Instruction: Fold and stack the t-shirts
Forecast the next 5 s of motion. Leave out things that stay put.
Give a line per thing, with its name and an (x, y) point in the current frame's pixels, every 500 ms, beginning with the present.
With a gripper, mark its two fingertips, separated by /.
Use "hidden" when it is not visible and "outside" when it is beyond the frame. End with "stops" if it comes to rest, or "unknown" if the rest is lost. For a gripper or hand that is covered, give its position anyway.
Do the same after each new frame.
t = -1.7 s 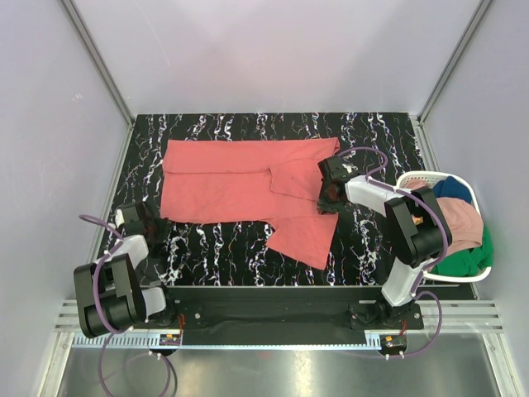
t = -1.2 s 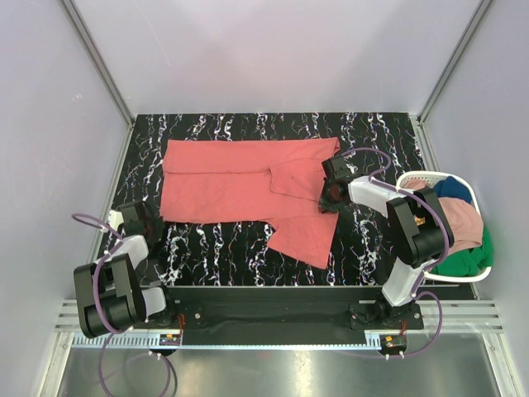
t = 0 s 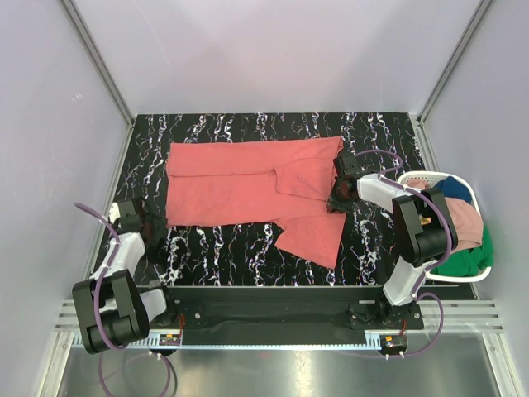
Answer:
robot's left gripper: (159, 234)/(164, 223) (166, 231)/(168, 221) (163, 236)/(164, 224) (170, 236)/(168, 222) (171, 230)/(168, 219) (164, 222)/(164, 221) (158, 217)/(158, 217) (151, 235)/(156, 221) (162, 236)/(167, 221) stops
robot's right gripper: (330, 210)/(332, 211) (330, 211)/(332, 212) (330, 211)/(332, 212) (330, 211)/(332, 212) (330, 211)/(332, 212) (330, 211)/(332, 212) (331, 211)/(332, 212) (333, 211)/(342, 215) (324, 243)/(336, 249) (331, 255)/(340, 265) (329, 262)/(336, 272)

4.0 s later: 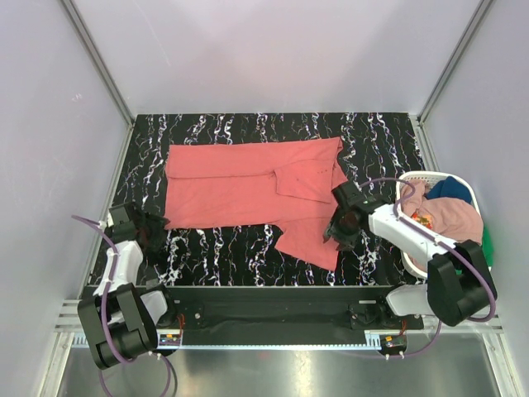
coral red t-shirt: (263, 193) (263, 193) (263, 193) (263, 193) (262, 189) (261, 188) (261, 187) (260, 186) (260, 183) (258, 176) (257, 175)
robot's left gripper: (162, 236)/(167, 221) (163, 234)/(169, 219) (164, 233)/(169, 218) (162, 234)/(168, 219) (151, 237)/(159, 219) (158, 238)/(163, 222) (160, 232)/(163, 221) (165, 226)/(165, 226) (159, 213)/(159, 213) (159, 198)/(159, 198) (162, 189)/(162, 189)
robot's right gripper: (326, 241)/(337, 248) (331, 255)/(340, 264) (329, 262)/(336, 272) (335, 264)/(335, 264) (341, 235)/(341, 235) (337, 223)/(337, 223) (336, 218)/(336, 218) (339, 213)/(339, 213) (342, 203)/(342, 203) (351, 182)/(351, 182) (344, 163)/(344, 163)

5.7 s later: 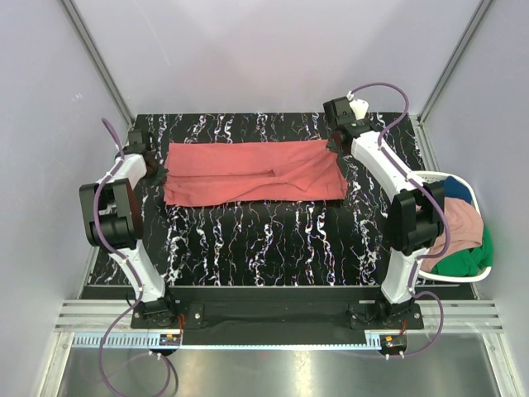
robot's left gripper: (162, 183)/(162, 183) (163, 178)/(163, 178) (152, 178)/(163, 171) (166, 198)/(175, 192) (168, 200)/(175, 196) (169, 194)/(169, 194) (167, 196)/(167, 196) (166, 197)/(166, 197) stops
robot's right gripper: (339, 150)/(339, 150) (338, 148)/(338, 148) (329, 143)/(338, 145) (317, 172)/(325, 176) (303, 179)/(310, 185) (303, 182)/(310, 189) (305, 185)/(305, 185) (306, 170)/(306, 170) (296, 152)/(296, 152) (288, 153)/(288, 153) (285, 153)/(285, 153)

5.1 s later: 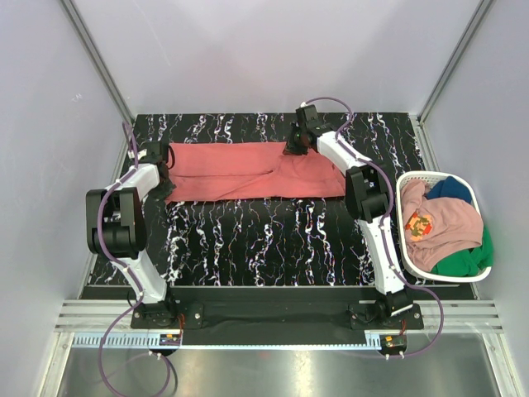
coral red t-shirt: (255, 171) (255, 171) (254, 171) (257, 172) (260, 173) (260, 173) (262, 172) (265, 172) stops
robot's left gripper: (162, 198)/(162, 198) (162, 198)/(162, 198) (161, 199)/(161, 199) (156, 198)/(159, 197) (156, 210)/(164, 204) (168, 216)/(177, 210) (163, 208)/(172, 201) (169, 202)/(169, 202) (167, 186)/(179, 181) (176, 182)/(187, 180) (175, 186)/(186, 185)
robot's right gripper: (285, 153)/(285, 153) (281, 158)/(284, 158) (311, 179)/(311, 179) (332, 189)/(332, 189) (334, 188)/(335, 188) (337, 182)/(337, 182) (336, 188)/(338, 189) (351, 190)/(351, 190) stops

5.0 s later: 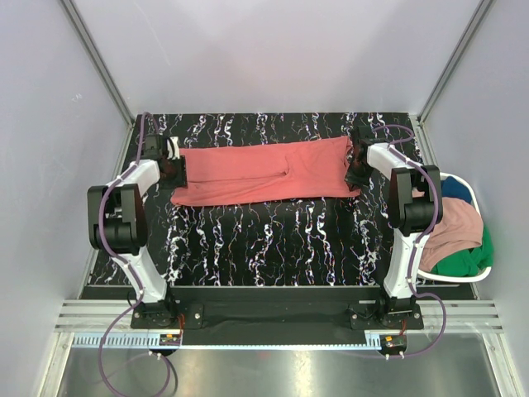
robot's left gripper: (176, 187)/(186, 186) (177, 179)/(177, 179) (172, 180)/(179, 178) (178, 182)/(188, 181) (184, 183)/(184, 183) (179, 182)/(179, 182) (178, 180)/(178, 180) (178, 178)/(178, 178) (200, 161)/(202, 160) (189, 181)/(192, 180) (193, 217)/(195, 215)
robot's right gripper: (352, 189)/(352, 189) (354, 189)/(354, 189) (356, 189)/(356, 189) (356, 189)/(356, 189) (356, 189)/(356, 189) (358, 189)/(358, 189) (359, 188)/(359, 188) (360, 188)/(360, 188) (348, 176)/(349, 177) (343, 169)/(344, 170) (330, 148)/(332, 149)

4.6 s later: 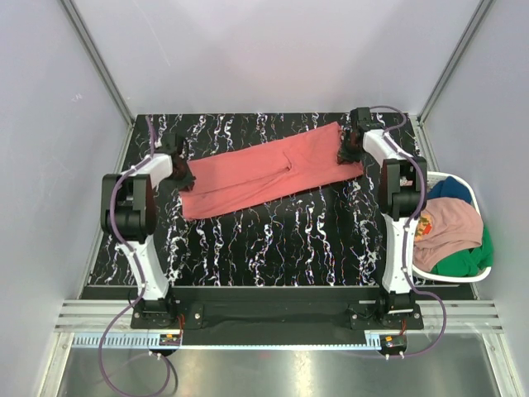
coral red t-shirt: (272, 171) (268, 181) (270, 181) (273, 182) (279, 184) (283, 186) (283, 191) stops
robot's left gripper: (188, 190)/(190, 189) (196, 222)/(202, 217) (173, 196)/(184, 190) (183, 206)/(183, 206) (211, 234)/(215, 231) (212, 203)/(221, 198) (230, 229)/(230, 229) (231, 219)/(240, 217) (263, 243)/(271, 245) (264, 250)/(272, 253) (266, 252)/(268, 253)
robot's right gripper: (340, 162)/(340, 162) (326, 146)/(331, 148) (320, 157)/(333, 169) (325, 170)/(328, 173) (341, 151)/(342, 153) (342, 157)/(350, 164) (321, 169)/(327, 173) (325, 177)/(329, 179) (321, 166)/(325, 168) (317, 168)/(321, 171) (317, 169)/(321, 171)

